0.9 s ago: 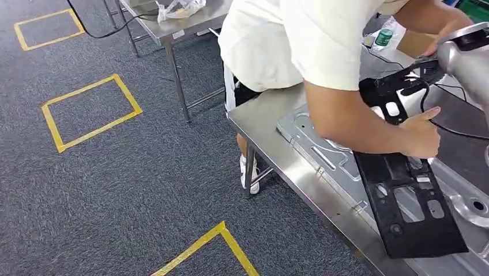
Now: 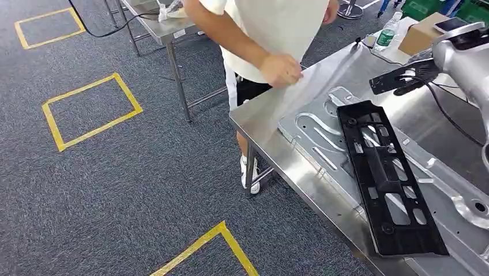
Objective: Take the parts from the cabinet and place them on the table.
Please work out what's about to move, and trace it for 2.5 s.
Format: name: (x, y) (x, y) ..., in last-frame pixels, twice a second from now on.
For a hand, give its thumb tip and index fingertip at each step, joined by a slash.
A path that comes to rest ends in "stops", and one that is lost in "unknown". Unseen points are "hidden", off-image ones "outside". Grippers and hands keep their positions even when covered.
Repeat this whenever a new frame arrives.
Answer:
five-fingered robot hand: outside outside outside (256, 38)/(258, 0) (246, 73)/(231, 30) (209, 137)/(186, 92)
human hand on the left: (301, 69)/(299, 79) outside outside outside (423, 21)/(407, 34) (427, 30)/(415, 34)
human hand on the right: (325, 17)/(324, 24) outside outside outside (464, 8)/(465, 17) outside

